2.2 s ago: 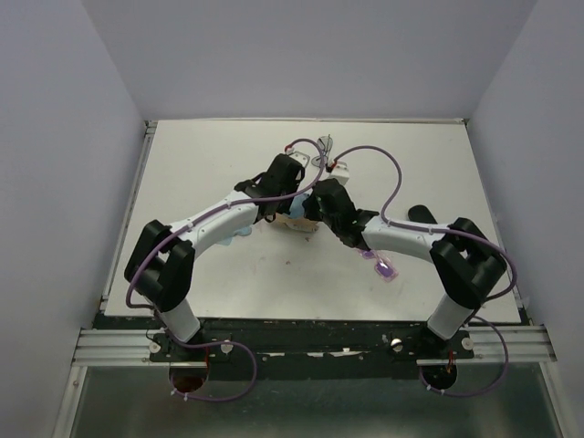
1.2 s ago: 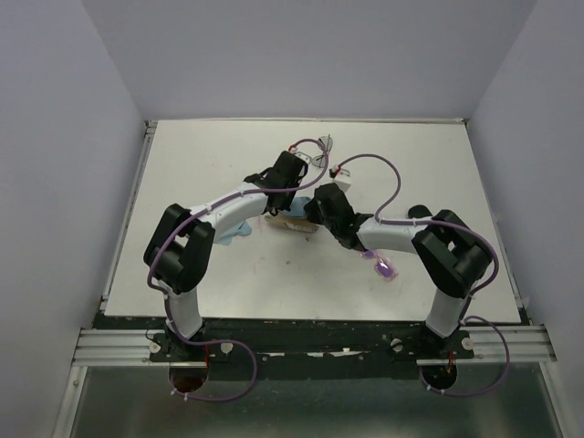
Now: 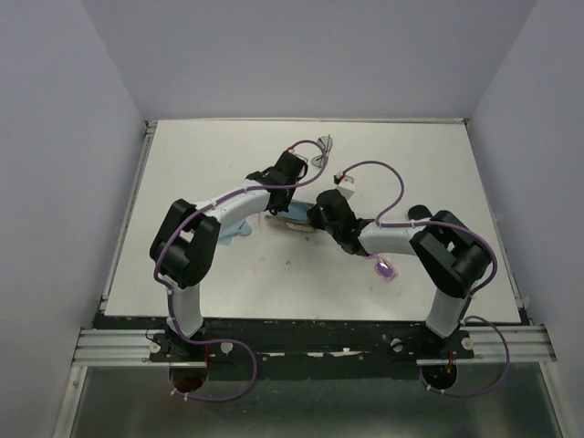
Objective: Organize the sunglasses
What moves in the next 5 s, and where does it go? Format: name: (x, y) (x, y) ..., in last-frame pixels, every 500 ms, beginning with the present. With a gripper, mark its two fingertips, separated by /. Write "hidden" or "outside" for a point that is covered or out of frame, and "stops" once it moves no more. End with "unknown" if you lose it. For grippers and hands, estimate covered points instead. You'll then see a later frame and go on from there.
robot's left gripper: (276, 205)/(276, 205) (277, 206)/(277, 206) (275, 203)/(278, 204) (268, 199)/(274, 200) (283, 204)/(283, 204) (281, 202)/(281, 202) (277, 201)/(277, 201) (269, 191)/(275, 191) (234, 206)/(264, 203) (247, 256)/(271, 253) (251, 255)/(275, 252)
robot's right gripper: (310, 212)/(310, 212) (310, 215)/(310, 215) (307, 214)/(312, 215) (312, 209)/(316, 210) (303, 213)/(304, 213) (307, 213)/(308, 213) (309, 213)/(312, 214) (309, 199)/(318, 201) (329, 196)/(358, 200) (350, 228)/(381, 228) (345, 216)/(365, 191)

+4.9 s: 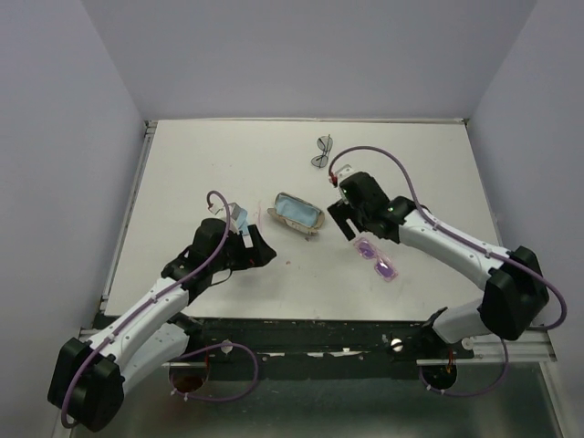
purple sunglasses: (376, 259) (376, 259) (376, 259) (376, 259) (376, 259) (376, 259) (376, 259) (367, 239) (343, 189) (312, 152) (338, 181)
robot's left gripper: (251, 255)/(275, 253) (245, 251)/(269, 246) (239, 245)/(264, 237) (245, 244)/(270, 237) (249, 242)/(274, 234) (251, 238)/(277, 230) (252, 238)/(277, 231) (252, 239)/(277, 231) (243, 250)/(267, 239) (260, 242)/(282, 229) (274, 225)/(294, 210)
robot's right gripper: (350, 225)/(376, 206) (330, 203)/(337, 172) (356, 230)/(369, 206) (371, 255)/(380, 236) (371, 260)/(380, 243) (371, 261)/(378, 248) (374, 255)/(376, 251) (373, 248)/(374, 245) (345, 179)/(347, 176) (316, 145)/(318, 143) (345, 175)/(348, 175)

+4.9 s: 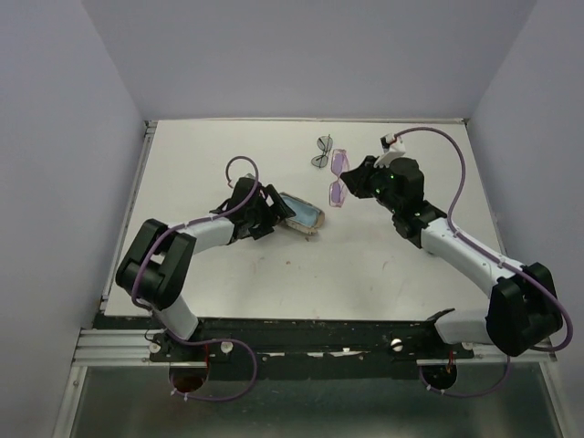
light blue cleaning cloth: (298, 211) (300, 212) (300, 214) (302, 215) (305, 216) (309, 217) hidden hidden hidden hidden hidden
beige patterned glasses case: (297, 214) (296, 214) (296, 216) (298, 216) (302, 217) (307, 217) (310, 217) (310, 216) (310, 216) (315, 217) (317, 217)
purple sunglasses: (339, 178) (335, 192) (323, 200) (315, 206) (313, 210) (311, 215) (313, 218) (314, 218) (314, 218) (319, 219) (322, 220)
robot's left gripper: (274, 228)/(294, 213) (275, 202)/(294, 188) (281, 205)/(300, 191) (286, 201)/(303, 187) (292, 203)/(309, 190) (295, 206)/(312, 192) (296, 213)/(313, 200) (278, 209)/(298, 196) (281, 219)/(295, 210) (290, 217)/(305, 209) (293, 217)/(307, 209)
robot's right gripper: (343, 174)/(346, 174) (341, 190)/(343, 190) (325, 199)/(328, 199) (321, 199)/(323, 199) (321, 202)/(324, 203) (314, 208)/(316, 209) (316, 214)/(319, 214) (317, 214)/(320, 215) (318, 214)/(321, 215) (317, 214)/(324, 215) (319, 211)/(331, 214)

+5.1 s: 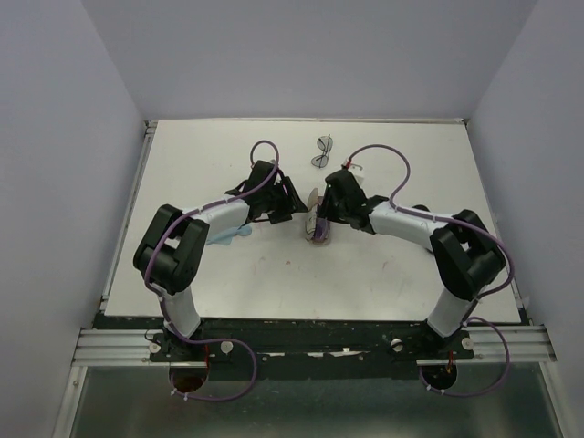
robot's left gripper: (293, 217)/(307, 209) (295, 217)/(310, 210) (295, 217)/(310, 210) (295, 219)/(310, 212) (296, 220)/(311, 213) (299, 221)/(314, 214) (289, 208)/(310, 199) (232, 202)/(260, 194) (227, 246)/(252, 237) (237, 231)/(261, 221) (242, 227)/(267, 218)
robot's right gripper: (320, 211)/(332, 214) (330, 203)/(354, 211) (314, 206)/(339, 211) (314, 208)/(338, 213) (317, 209)/(336, 216) (322, 212)/(332, 217) (329, 201)/(351, 208) (384, 116)/(421, 106) (386, 161)/(413, 145) (412, 221)/(435, 205) (413, 228)/(435, 212)

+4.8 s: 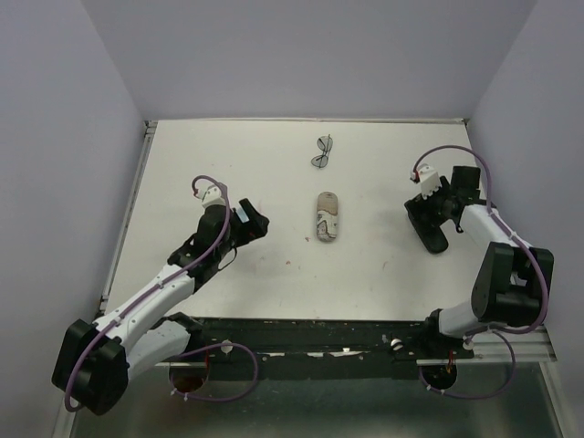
black glasses case: (428, 229) (428, 229) (420, 209) (370, 171) (330, 196) (308, 214) (307, 222) (307, 220) (308, 224) stops
robot's left gripper: (241, 228)/(267, 219) (245, 217)/(270, 209) (255, 214)/(280, 209) (269, 206)/(292, 209) (254, 195)/(277, 202) (283, 199)/(302, 210) (291, 198)/(305, 210) (297, 201)/(306, 212) (298, 203)/(307, 214) (292, 210)/(299, 225) (279, 213)/(281, 215)
robot's right gripper: (414, 223)/(436, 207) (413, 232)/(432, 219) (408, 222)/(423, 212) (360, 172)/(370, 159) (311, 175)/(315, 165) (297, 213)/(298, 203) (300, 228)/(297, 213) (300, 224)/(297, 209) (304, 233)/(300, 213) (302, 234)/(301, 220) (304, 234)/(303, 220)

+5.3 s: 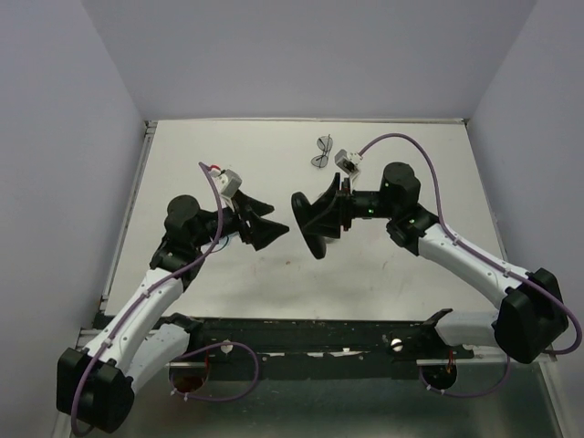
black glasses case: (308, 225) (307, 226) (306, 223) (308, 223) (308, 221) (305, 218) (295, 219) (285, 216) (286, 208) (292, 204) (293, 203)
robot's left gripper: (275, 208)/(288, 226) (291, 199)/(298, 216) (302, 201)/(305, 212) (296, 210)/(301, 226) (286, 212)/(289, 216) (257, 208)/(279, 213) (216, 238)/(240, 225) (210, 244)/(233, 229) (209, 251)/(227, 236) (218, 243)/(227, 233) (220, 228)/(230, 218)
robot's right gripper: (303, 229)/(303, 215) (301, 230)/(301, 216) (299, 227)/(298, 213) (302, 233)/(300, 218) (304, 223)/(305, 208) (292, 208)/(300, 200) (280, 214)/(290, 213) (275, 200)/(283, 200) (274, 198)/(284, 199) (293, 176)/(312, 175) (310, 180)/(332, 179)

